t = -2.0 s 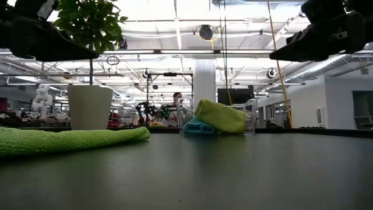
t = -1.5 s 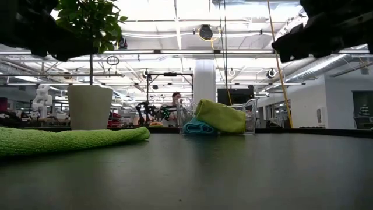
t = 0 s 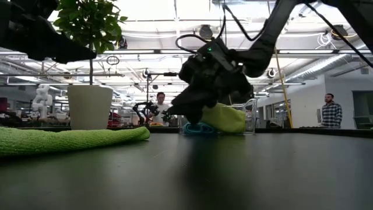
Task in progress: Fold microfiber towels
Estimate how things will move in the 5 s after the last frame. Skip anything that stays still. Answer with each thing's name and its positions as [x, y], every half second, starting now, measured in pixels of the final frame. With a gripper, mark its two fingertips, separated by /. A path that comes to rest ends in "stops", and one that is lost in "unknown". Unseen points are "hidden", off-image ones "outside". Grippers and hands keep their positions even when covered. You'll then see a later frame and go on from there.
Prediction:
green microfiber towel: [58, 141] [58, 141] [58, 141] [59, 141] [59, 142] [59, 142] [60, 141] [65, 140] [83, 133] [106, 124] [112, 134]
left gripper: [65, 62]/[96, 56] [63, 62]/[96, 57] [63, 63]/[96, 57] [62, 64]/[95, 58] [61, 65]/[94, 59] [61, 66]/[94, 59] [61, 66]/[94, 59] [62, 76]/[94, 70] [68, 102]/[97, 96] [96, 123]/[116, 118] [140, 132]/[151, 129]
right gripper: [167, 112]/[194, 124] [157, 123]/[188, 132] [149, 129]/[180, 136] [152, 128]/[173, 133] [156, 127]/[166, 129] [154, 123]/[160, 125] [145, 123]/[150, 127] [149, 122]/[153, 125] [171, 94]/[176, 97] [195, 53]/[202, 56] [207, 47]/[214, 52]

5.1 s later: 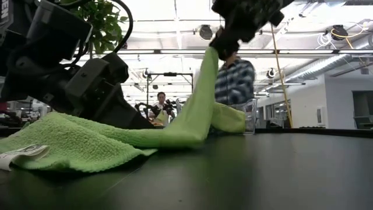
green microfiber towel: [114, 136] [106, 141] [106, 141] [109, 140] [113, 140] [115, 141] [117, 142] [112, 143] [127, 141] [148, 139] [153, 139]
left gripper: [149, 134]/[159, 131] [153, 134]/[162, 131] [155, 134]/[165, 131] [160, 134]/[170, 131] [165, 134]/[174, 131] [141, 134]/[152, 131] [99, 134]/[113, 132] [73, 138]/[90, 135] [60, 143]/[81, 139] [52, 147]/[77, 141] [56, 147]/[81, 141]
right gripper: [210, 46]/[217, 51] [208, 38]/[223, 56] [173, 47]/[195, 73] [135, 96]/[168, 102] [130, 122]/[152, 121] [129, 126]/[140, 130] [118, 136]/[130, 142] [106, 142]/[119, 148] [164, 136]/[179, 142] [235, 123]/[244, 128] [252, 90]/[268, 105]

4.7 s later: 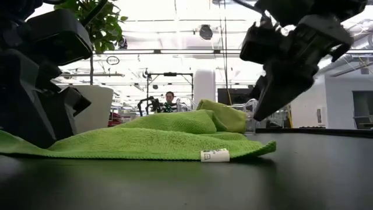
green microfiber towel: [153, 139] [153, 139] [156, 136] [153, 135] [153, 138] [156, 126] [149, 106] [143, 86] [146, 84] [169, 74] [217, 63]
left gripper: [50, 148]/[76, 142] [59, 146]/[85, 141] [86, 143]/[99, 143] [86, 141]/[99, 141] [83, 137]/[100, 140] [12, 100]/[49, 106] [17, 122]/[38, 121] [23, 143]/[27, 136] [51, 98]/[54, 93] [70, 68]/[73, 64] outside
right gripper: [254, 118]/[259, 121] [251, 71]/[274, 94] [258, 148]/[284, 158] [241, 141]/[260, 149] [251, 152]/[259, 159] [234, 82]/[240, 86] outside outside outside outside outside

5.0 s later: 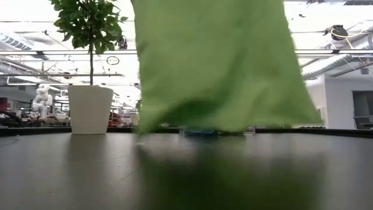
green microfiber towel: [217, 63] [199, 65] [188, 65] [164, 71] [157, 75] [131, 94] [100, 116] [97, 128] [108, 132] [111, 134] [111, 134]
left gripper: outside outside outside outside outside outside [32, 45]/[38, 40] [46, 65]/[52, 60] [59, 95]/[65, 91] [61, 105]/[66, 102] [61, 104]/[66, 101]
right gripper: outside outside outside [280, 23]/[286, 28] [285, 18]/[292, 22] [274, 34]/[284, 40] [258, 55]/[271, 63] [243, 68]/[257, 78] [223, 85]/[244, 95] [213, 99]/[240, 112] [208, 104]/[236, 121]

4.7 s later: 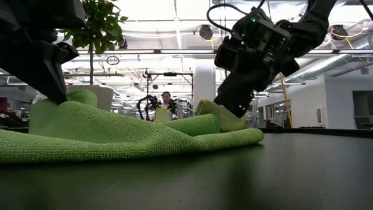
green microfiber towel: [111, 134] [111, 134] [111, 134] [115, 133] [128, 133] [143, 133] [153, 134] [164, 135] [177, 136] [190, 134] [192, 130]
left gripper: [61, 105]/[66, 102] [61, 104]/[66, 101] [61, 103]/[66, 100] [60, 103]/[65, 100] [61, 108]/[66, 105] [66, 111]/[71, 109] [72, 104]/[80, 103] [79, 97]/[88, 97] [91, 102]/[100, 102] [106, 120]/[111, 117] [113, 131]/[117, 128]
right gripper: [214, 101]/[240, 117] [205, 106]/[233, 124] [195, 110]/[227, 131] [193, 112]/[224, 126] [205, 122]/[225, 122] [215, 131]/[220, 132] [215, 126]/[219, 128] [215, 122]/[218, 124] [223, 124]/[228, 126] [231, 119]/[237, 121] [227, 97]/[233, 99]

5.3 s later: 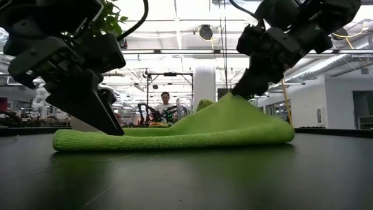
green microfiber towel: [192, 130] [184, 135] stops
right gripper: [231, 93]/[238, 96] [233, 99]/[240, 103] [257, 131]/[264, 132] [258, 134]/[266, 136] [261, 92]/[276, 102] [263, 104]/[274, 111] [262, 125]/[268, 132] [253, 111]/[259, 118] [258, 117]/[263, 123] [257, 119]/[265, 126] [252, 114]/[263, 121]

